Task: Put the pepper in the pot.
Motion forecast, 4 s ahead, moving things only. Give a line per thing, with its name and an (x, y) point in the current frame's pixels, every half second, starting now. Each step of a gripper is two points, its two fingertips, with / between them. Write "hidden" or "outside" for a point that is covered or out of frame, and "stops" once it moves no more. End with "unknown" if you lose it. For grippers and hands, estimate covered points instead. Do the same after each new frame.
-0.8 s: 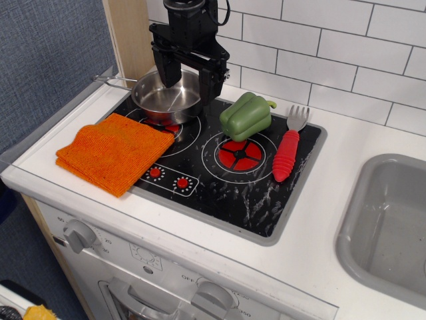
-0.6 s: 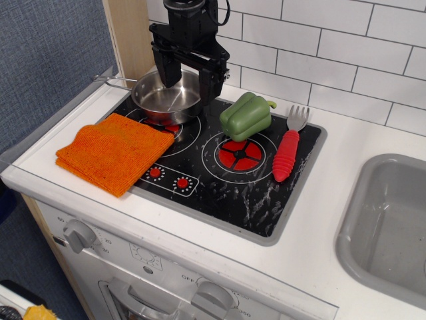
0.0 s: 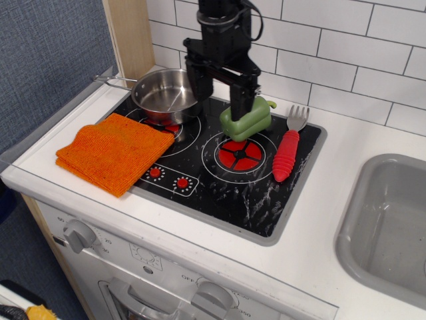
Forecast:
green bell pepper: (246, 117) (245, 116) (242, 113) (242, 104) (186, 61) (147, 67) (156, 83) (164, 93) (164, 93)
black robot gripper: (202, 99)/(239, 119) (214, 105)/(250, 124) (214, 122)/(250, 141) (220, 114)/(251, 130) (168, 72)/(197, 87) (126, 77)/(158, 91) (134, 94)/(166, 107) (137, 90)/(171, 105) (142, 85)/(176, 102)

